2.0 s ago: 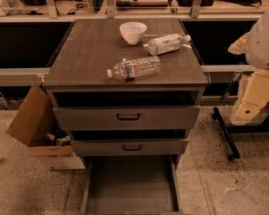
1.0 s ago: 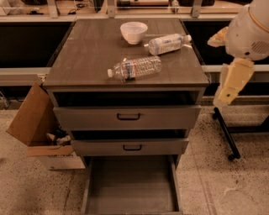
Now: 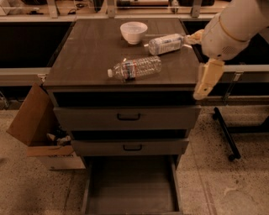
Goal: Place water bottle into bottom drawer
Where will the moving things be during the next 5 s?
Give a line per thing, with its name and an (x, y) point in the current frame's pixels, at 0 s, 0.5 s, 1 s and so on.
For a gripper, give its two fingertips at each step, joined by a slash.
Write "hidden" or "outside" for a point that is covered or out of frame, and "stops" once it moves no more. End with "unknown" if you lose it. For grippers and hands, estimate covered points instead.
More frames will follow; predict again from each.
clear water bottle with red and blue label: (135, 68) (135, 68) (135, 68) (135, 68) (135, 68) (135, 68) (135, 68) (138, 72) (142, 70) (150, 85) (153, 101)
robot gripper with yellow fingers: (185, 40)/(197, 98) (170, 39)/(184, 92) (157, 41)/(173, 88) (144, 43)/(163, 87) (133, 47)/(153, 89) (130, 52)/(148, 90) (127, 58)/(143, 91) (132, 62)/(141, 84) (137, 60)/(144, 81) (146, 74)/(150, 96) (149, 90)/(152, 111)

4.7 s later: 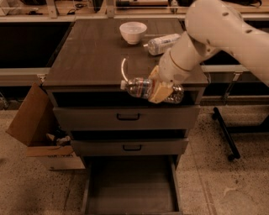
clear water bottle with red and blue label: (153, 90) (154, 106) (154, 122) (153, 137) (149, 151) (146, 161) (145, 165) (144, 171) (144, 179) (140, 181) (137, 184)
robot gripper with yellow fingers: (149, 79)/(152, 101) (150, 95)/(152, 116) (151, 111)/(152, 132) (150, 127)/(151, 146) (147, 141)/(146, 160) (144, 152)/(142, 170) (142, 155)/(141, 173) (142, 163)/(141, 179) (144, 172)/(141, 186) (140, 175)/(137, 188) (137, 178)/(133, 190)

